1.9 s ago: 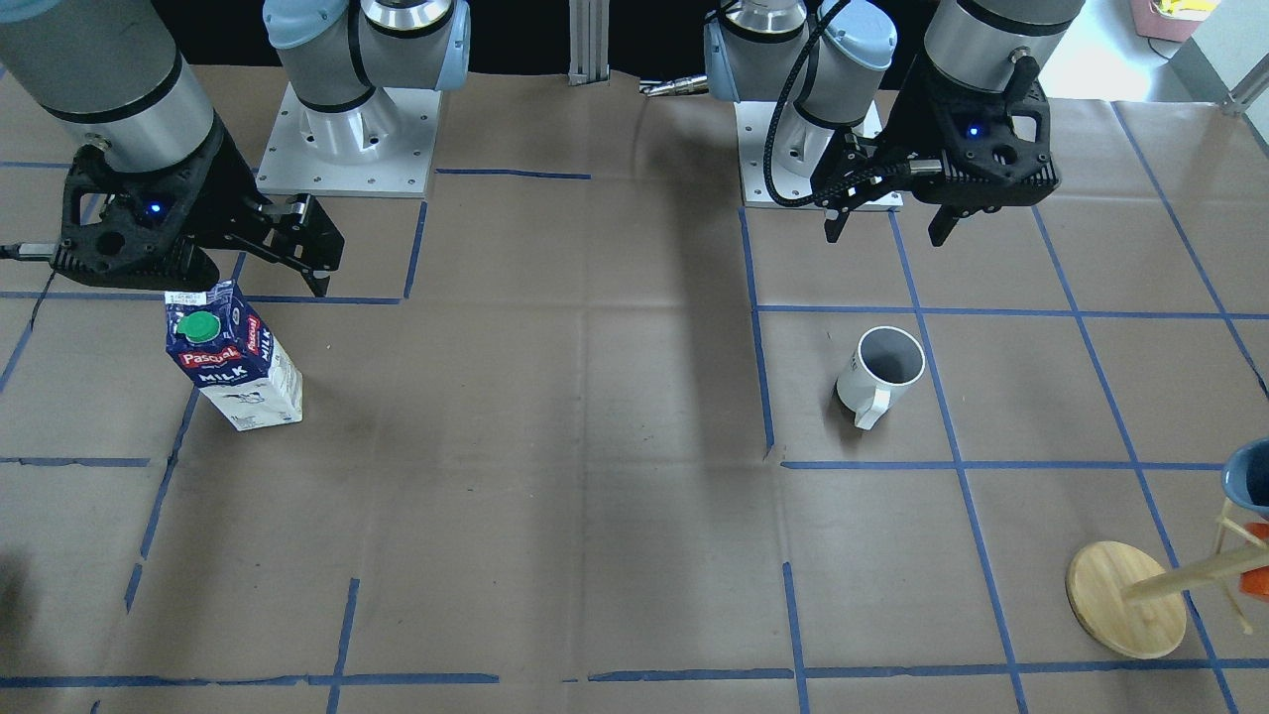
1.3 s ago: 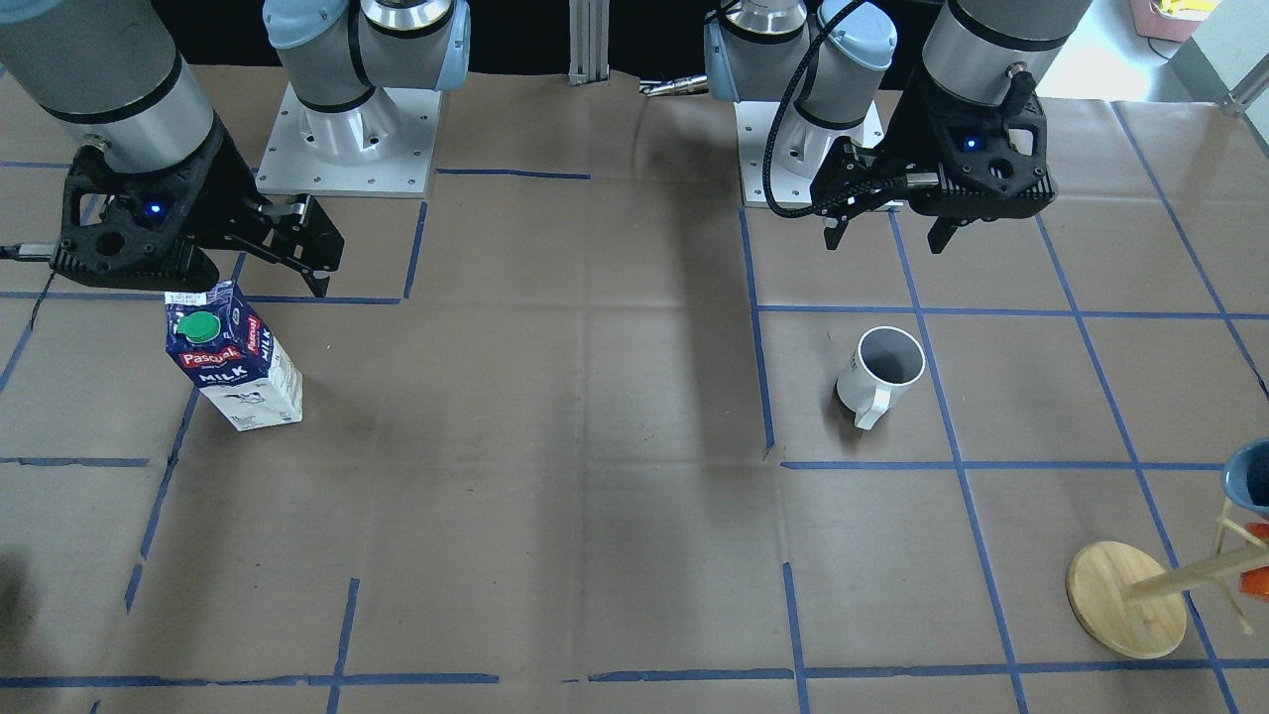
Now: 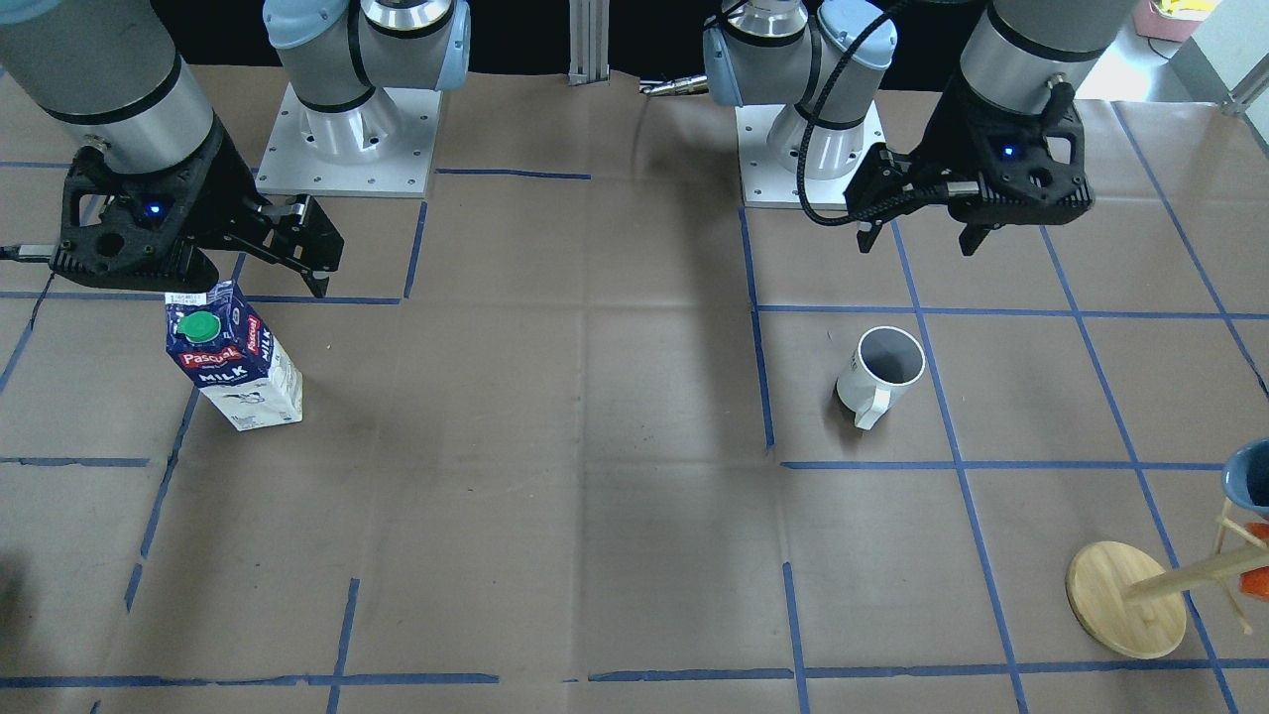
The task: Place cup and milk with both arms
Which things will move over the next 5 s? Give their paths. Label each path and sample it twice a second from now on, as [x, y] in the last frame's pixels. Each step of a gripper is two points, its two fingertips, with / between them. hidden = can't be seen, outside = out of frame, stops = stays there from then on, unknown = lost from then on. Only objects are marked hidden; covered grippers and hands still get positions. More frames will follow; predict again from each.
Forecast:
white mug: [880, 375] [880, 375] [880, 375] [880, 375] [880, 375] [880, 375] [879, 378] [878, 382] [860, 397] [785, 450] [723, 485]
robot's left gripper: [957, 248]/[863, 246] [1007, 295]/[925, 296] [992, 329]/[916, 324] [983, 359]/[912, 355] [965, 370]/[898, 368] [957, 368]/[893, 367] [921, 361]/[897, 360] [908, 360]/[905, 360] [910, 378]/[907, 379] [838, 419]/[835, 420] [743, 494]/[740, 494]

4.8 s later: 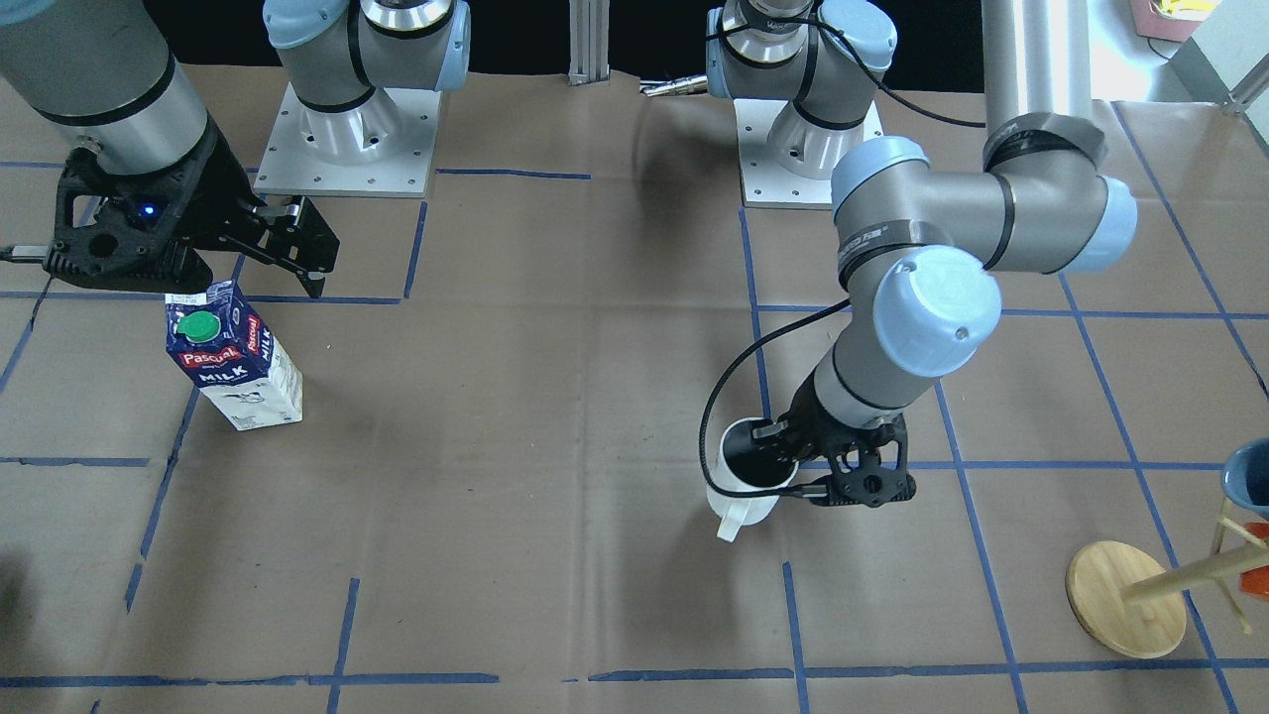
white mug: [748, 476] [698, 495] [649, 514] [631, 524] [626, 531] stops
robot's left gripper: [788, 460]/[784, 460] [708, 512]/[704, 512] [682, 503]/[679, 503] [665, 516]/[661, 517] [659, 521]/[655, 522] [665, 519]/[643, 521] [703, 503]/[626, 510] [784, 397]/[691, 402] [863, 237]/[766, 236] [895, 195]/[802, 194] [911, 181]/[817, 180]
robot's right gripper: [315, 291]/[211, 284] [314, 291]/[210, 284] [312, 291]/[207, 285] [311, 291]/[207, 285] [311, 291]/[207, 285] [311, 291]/[207, 285] [311, 291]/[207, 285] [308, 289]/[203, 284] [240, 279]/[134, 281] [187, 273]/[86, 284] [215, 294]/[121, 309]

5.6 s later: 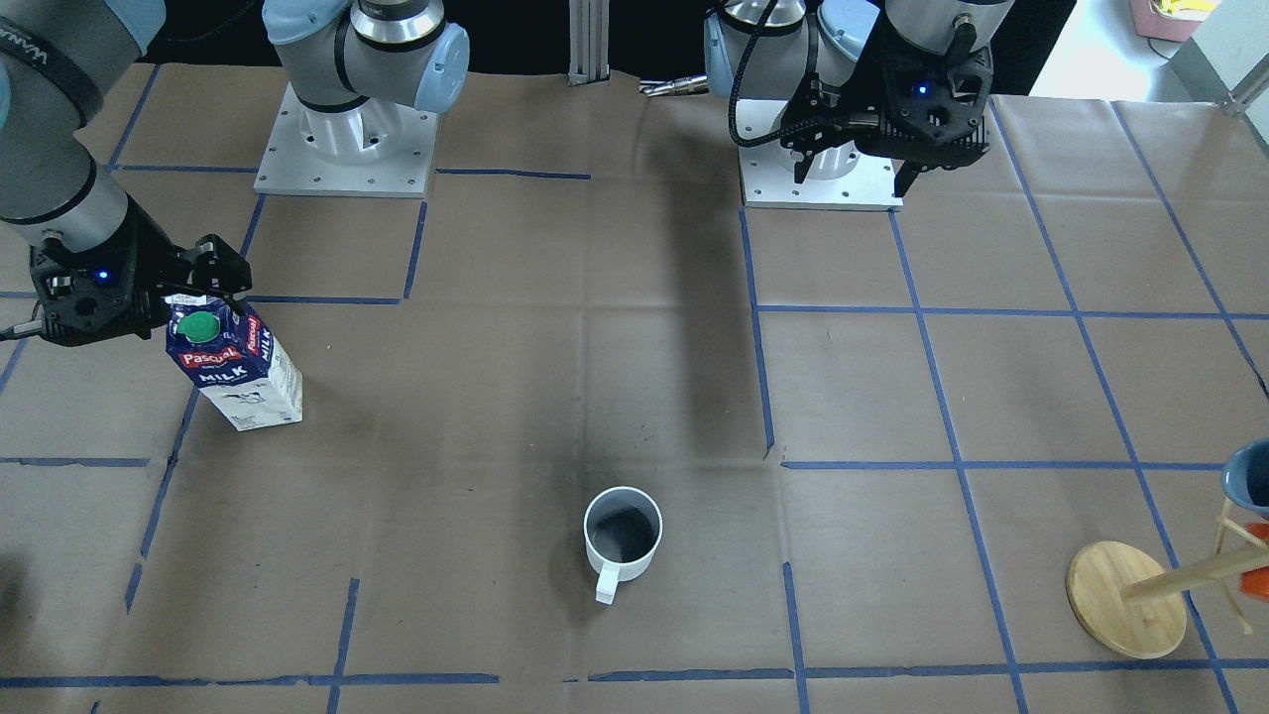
blue and white milk carton with green cap: [234, 359] [234, 359] [233, 361] [229, 367] [225, 373] [215, 383] [225, 410] [320, 472] [415, 534] [480, 532] [528, 527]
robot's left gripper: [893, 191]/[802, 178] [907, 186]/[815, 173] [910, 186]/[817, 174] [922, 191]/[829, 179] [927, 192]/[835, 184] [927, 193]/[834, 185] [931, 190]/[837, 182] [933, 186]/[839, 178] [930, 177]/[836, 168] [921, 180]/[830, 172] [920, 182]/[829, 174]
robot's right gripper: [240, 309]/[152, 329] [255, 313]/[171, 334] [247, 331]/[161, 351] [243, 337]/[176, 352] [229, 343]/[187, 352] [204, 351]/[157, 360] [193, 383]/[144, 390] [271, 472]/[218, 477] [412, 531]/[362, 530] [517, 535]/[469, 533] [546, 527]/[500, 526]

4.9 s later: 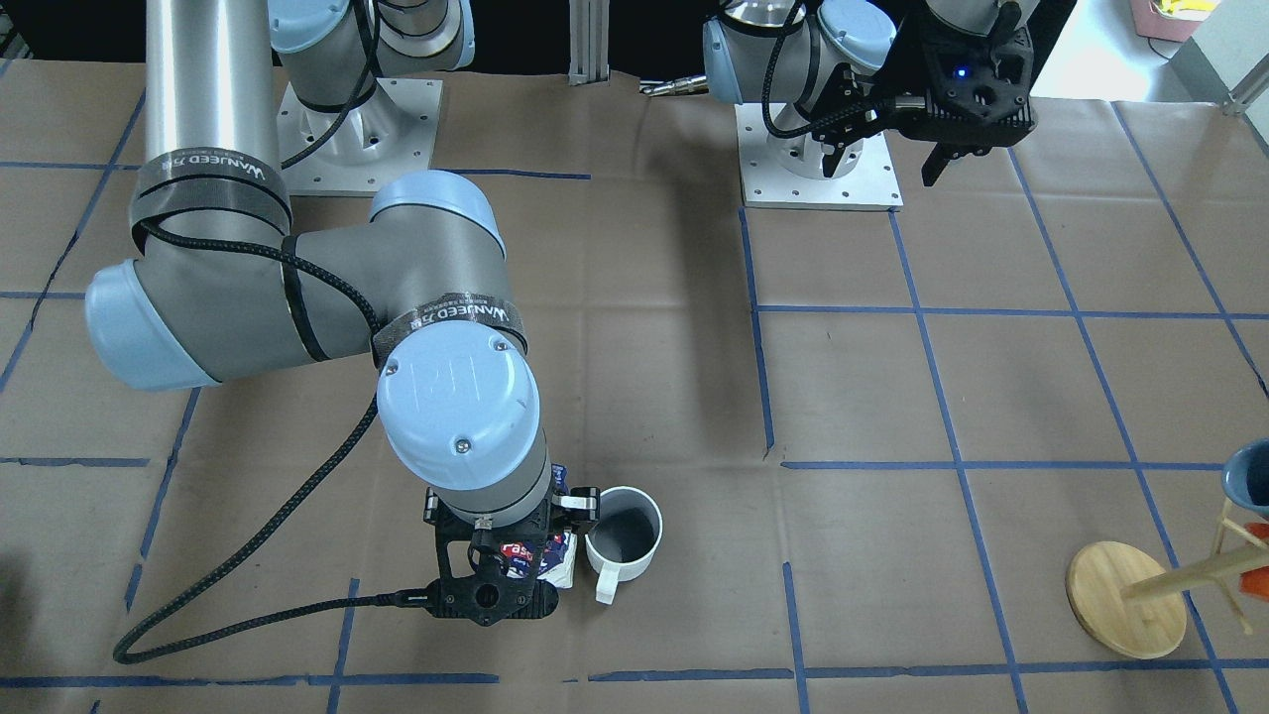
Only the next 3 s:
robot's right gripper: [546, 527]/[500, 527] [545, 526]/[491, 525] [546, 515]/[448, 512] [421, 434]/[308, 443] [326, 325]/[213, 333] [341, 291]/[239, 290] [349, 277]/[248, 274]

